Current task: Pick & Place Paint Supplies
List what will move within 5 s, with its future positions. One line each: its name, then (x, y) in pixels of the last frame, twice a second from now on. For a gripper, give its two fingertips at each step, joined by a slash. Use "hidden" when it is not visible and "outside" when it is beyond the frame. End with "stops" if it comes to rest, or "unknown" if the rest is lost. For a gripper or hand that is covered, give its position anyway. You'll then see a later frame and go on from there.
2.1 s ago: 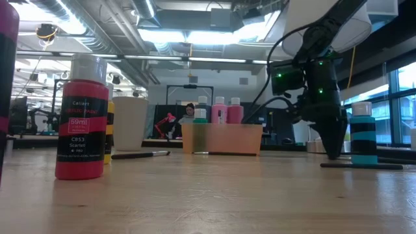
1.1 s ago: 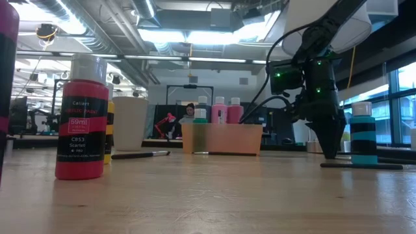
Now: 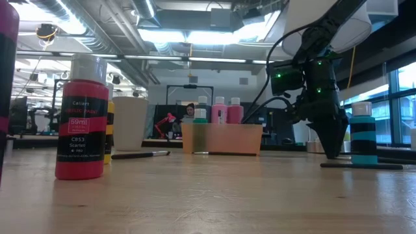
black paintbrush: (373, 160) (373, 160) (373, 158) (367, 155) (345, 131) (298, 75) (251, 18) hidden hidden hidden hidden
robot's right gripper: (333, 161)/(337, 160) (331, 161)/(334, 160) (330, 161)/(331, 160) (329, 160)/(329, 160) (322, 148)/(322, 148) (308, 117)/(308, 117) (227, 0)/(227, 0) outside outside outside outside

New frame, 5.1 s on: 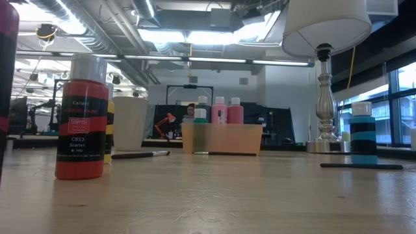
black paintbrush: hidden hidden hidden hidden hidden hidden hidden hidden (120, 55) (127, 72) (131, 83)
robot's left gripper: outside outside outside outside outside outside outside (122, 28)/(122, 27) (128, 50)/(128, 49) (135, 65)/(135, 64) (138, 77)/(139, 77)

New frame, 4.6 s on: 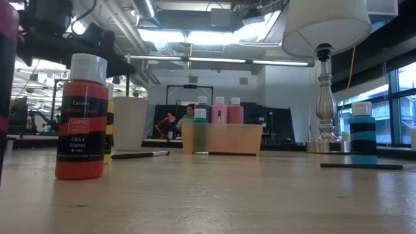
black paintbrush: (128, 75) (131, 83) (131, 84) hidden hidden hidden hidden hidden hidden hidden hidden
robot's left gripper: (136, 70)/(136, 69) (139, 78)/(139, 78) (140, 81)/(140, 80) (139, 85)/(141, 83) (143, 67)/(145, 60) (138, 39)/(137, 29) (134, 9)/outside (84, 41)/(74, 26) (59, 72)/(45, 56) (54, 84)/(40, 67) (53, 70)/(21, 44)

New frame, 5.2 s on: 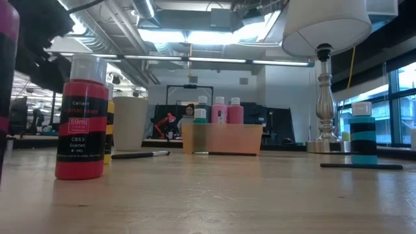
yellow paint bottle: (103, 125) (103, 125) (103, 125) (104, 125) (106, 125) (107, 124) (106, 119) (104, 105) (111, 65) hidden hidden
robot's left gripper: (65, 89)/(35, 72) (74, 119)/(52, 111) (88, 121)/(65, 113) (100, 123)/(76, 116) (117, 124)/(96, 118) (121, 128)/(100, 122) (118, 127)/(105, 123) (114, 118)/(101, 110) (122, 77)/(114, 67) outside outside

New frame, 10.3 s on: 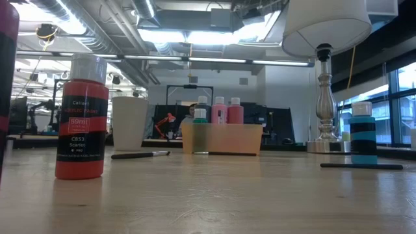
yellow paint bottle: hidden hidden (212, 6) (229, 34) (223, 67) (221, 96) (234, 93) (259, 77) (286, 39) (272, 56) (232, 79)
robot's right gripper: outside outside outside (226, 20)/(233, 25) (218, 54)/(225, 58) (215, 83)/(223, 85) (223, 87)/(229, 89) (251, 65)/(255, 67) (293, 20)/(298, 23) (262, 40)/(266, 47) (230, 66)/(235, 70)

